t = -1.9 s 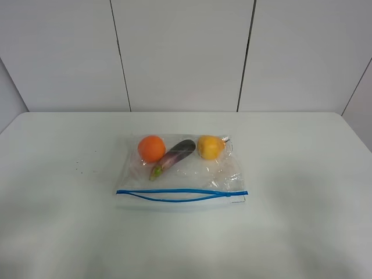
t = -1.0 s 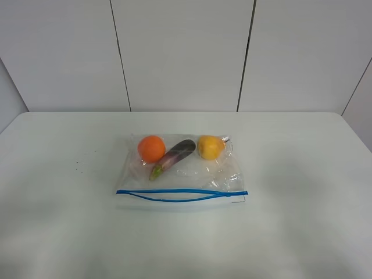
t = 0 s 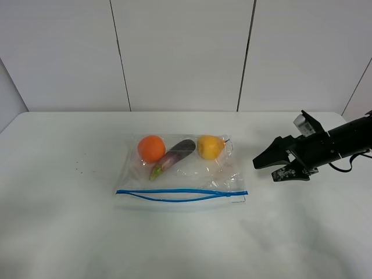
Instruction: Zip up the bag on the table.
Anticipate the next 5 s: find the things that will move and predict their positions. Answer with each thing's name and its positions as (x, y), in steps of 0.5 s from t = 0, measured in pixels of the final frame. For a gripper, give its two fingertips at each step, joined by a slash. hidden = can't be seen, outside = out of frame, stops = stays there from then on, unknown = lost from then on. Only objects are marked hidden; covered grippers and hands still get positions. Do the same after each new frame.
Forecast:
clear zip bag with blue zipper: (182, 167) (182, 167) (182, 167) (182, 167) (182, 167) (181, 166) (180, 165) (180, 164) (180, 164) (180, 163) (179, 158)
right gripper: (254, 164)/(273, 177) (244, 171)/(256, 186) (234, 174)/(245, 187) (223, 174)/(234, 187) (219, 171)/(230, 184) (221, 173)/(228, 183) (223, 176)/(227, 183) (224, 178)/(227, 183) (225, 179)/(227, 183) (224, 179)/(226, 183) (224, 170)/(226, 174)

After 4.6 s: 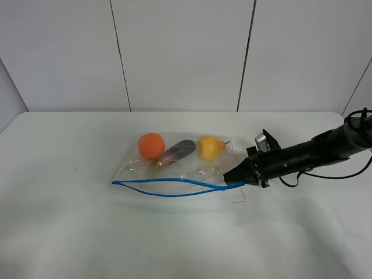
clear zip bag with blue zipper: (180, 163) (179, 157) (179, 151) stops
orange: (152, 146) (155, 144) (158, 143) stops
left gripper: outside outside outside outside outside (96, 107)/(119, 159) (201, 113)/(207, 168) (216, 123)/(219, 171) (224, 132)/(225, 174) (223, 136)/(224, 173) (226, 143)/(225, 168)
right gripper: (224, 178)/(226, 183) (224, 168)/(227, 172) (225, 158)/(227, 162) (226, 151)/(227, 156) stops

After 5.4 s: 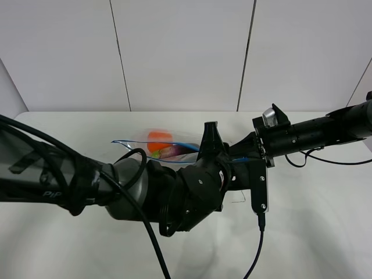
left gripper: (226, 148)/(225, 165) (225, 153)/(225, 163) (224, 158)/(224, 161) (224, 158)/(224, 161) (222, 157)/(222, 160) (215, 156)/(215, 159) (205, 155)/(205, 158) (193, 155)/(193, 158) (180, 148)/(180, 151) (160, 142)/(160, 145) (142, 139)/(142, 142)

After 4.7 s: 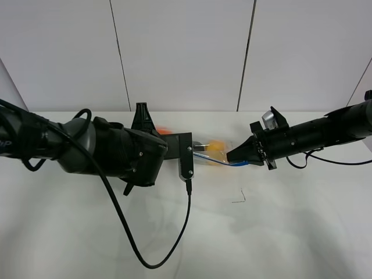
left gripper: (148, 140)/(148, 143) (137, 138)/(137, 140) (127, 136)/(127, 139) (123, 135)/(123, 138) (123, 135)/(123, 138) (124, 130)/(127, 144) (121, 124)/(131, 149) (78, 118)/(97, 136) (31, 123)/(51, 134) (2, 146)/(14, 152) outside

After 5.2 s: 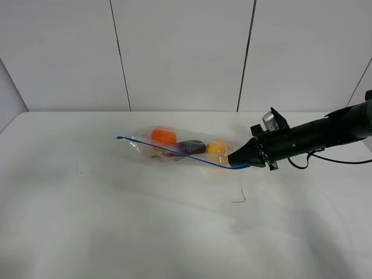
clear zip bag with blue zipper: (182, 147) (182, 148) (182, 148) (182, 149) (181, 150) (182, 156) (183, 166) (183, 172) stops
orange: (163, 139) (163, 139) (163, 139) (163, 139) (163, 139) (162, 141) (161, 144) (160, 149) stops
purple eggplant: (180, 148) (180, 149) (180, 149) (180, 150) (180, 151) (180, 153) (179, 157) (180, 161) stops
yellow pear: (218, 151) (218, 151) (218, 151) (218, 151) (218, 151) (218, 153) (219, 157) stops
right gripper: (228, 159)/(230, 163) (228, 159)/(230, 163) (228, 159)/(230, 164) (226, 157)/(231, 165) (225, 156)/(232, 166) (226, 156)/(239, 167) (231, 157)/(251, 168) (285, 160)/(301, 157) (312, 151)/(329, 150) (339, 168)/(355, 174) (363, 189)/(371, 201)

